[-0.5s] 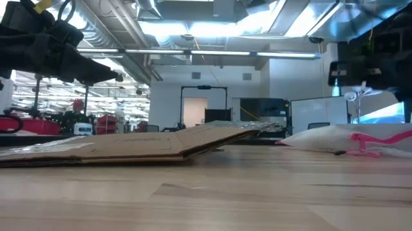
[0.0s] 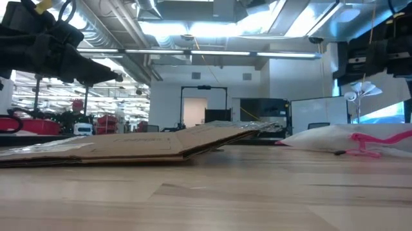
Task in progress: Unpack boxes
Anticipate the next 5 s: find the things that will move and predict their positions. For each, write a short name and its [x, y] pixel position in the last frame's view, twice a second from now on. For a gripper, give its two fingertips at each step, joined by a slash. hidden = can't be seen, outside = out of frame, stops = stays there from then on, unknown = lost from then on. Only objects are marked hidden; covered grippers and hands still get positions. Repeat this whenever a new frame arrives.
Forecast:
left gripper: [122, 79]/[120, 77] [122, 79]/[120, 77] [122, 79]/[120, 77] [117, 75]/[111, 80] [103, 63]/[89, 89] [103, 63]/[89, 90] stops

